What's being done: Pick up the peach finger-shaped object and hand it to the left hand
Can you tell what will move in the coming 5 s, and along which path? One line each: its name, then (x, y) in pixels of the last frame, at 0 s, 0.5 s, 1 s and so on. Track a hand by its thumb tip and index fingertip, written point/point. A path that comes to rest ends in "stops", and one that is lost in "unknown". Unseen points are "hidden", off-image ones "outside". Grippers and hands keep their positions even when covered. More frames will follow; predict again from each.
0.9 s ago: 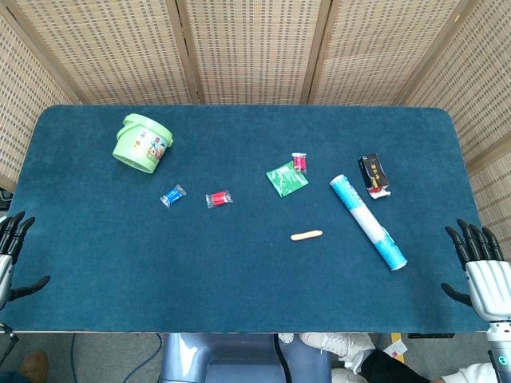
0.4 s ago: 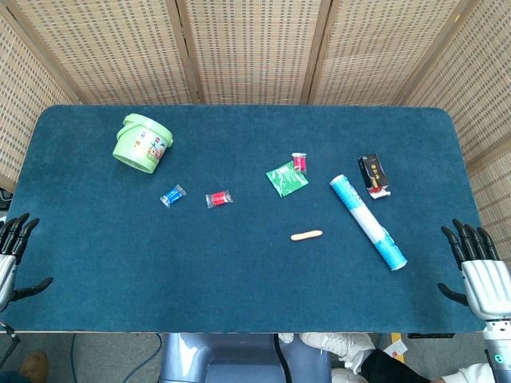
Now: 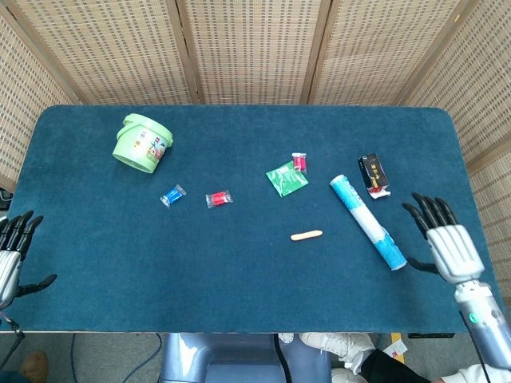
peach finger-shaped clay stick: (307, 235) (307, 235) (307, 235) (307, 235) (307, 236) (307, 236) (298, 230) (274, 208) (236, 222) (224, 228) (228, 228)
left robot hand: (56, 276)/(42, 216) (58, 271)/(46, 212) (57, 269)/(44, 211) (58, 269)/(44, 211) (58, 270)/(45, 212) (59, 271)/(46, 212) (61, 269)/(51, 211) (71, 265)/(73, 203) (121, 255)/(138, 206) (165, 244)/(183, 216) (192, 240)/(206, 222)
right robot hand: (408, 259)/(402, 204) (333, 241)/(325, 216) (313, 239)/(306, 223) (310, 238)/(305, 228) (309, 238)/(305, 231) (310, 239)/(307, 231) (301, 234)/(299, 226) (277, 211)/(275, 204) (240, 225)/(238, 217) (228, 230)/(226, 223) (233, 230)/(230, 222)

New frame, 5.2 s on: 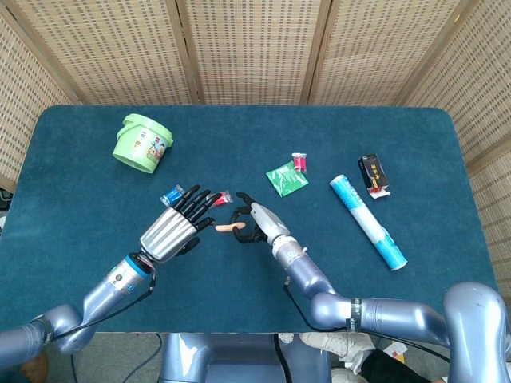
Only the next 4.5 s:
peach finger-shaped clay stick: (230, 227) (232, 230) (232, 231) (232, 232) (232, 232) (233, 232) (234, 232) (237, 230) (223, 219) (149, 195)
left robot hand: (199, 239)/(213, 222) (207, 238)/(221, 221) (216, 239)/(228, 223) (222, 238)/(231, 226) (223, 237)/(231, 226) (223, 237)/(231, 226) (225, 238)/(232, 227) (223, 235)/(229, 225) (200, 223)/(205, 215) (138, 199)/(143, 190)
right robot hand: (235, 229)/(232, 222) (237, 231)/(234, 224) (236, 232)/(234, 225) (236, 233)/(234, 226) (237, 233)/(235, 226) (238, 233)/(236, 226) (240, 232)/(238, 226) (247, 230)/(245, 223) (269, 222)/(266, 216) (302, 219)/(298, 214)

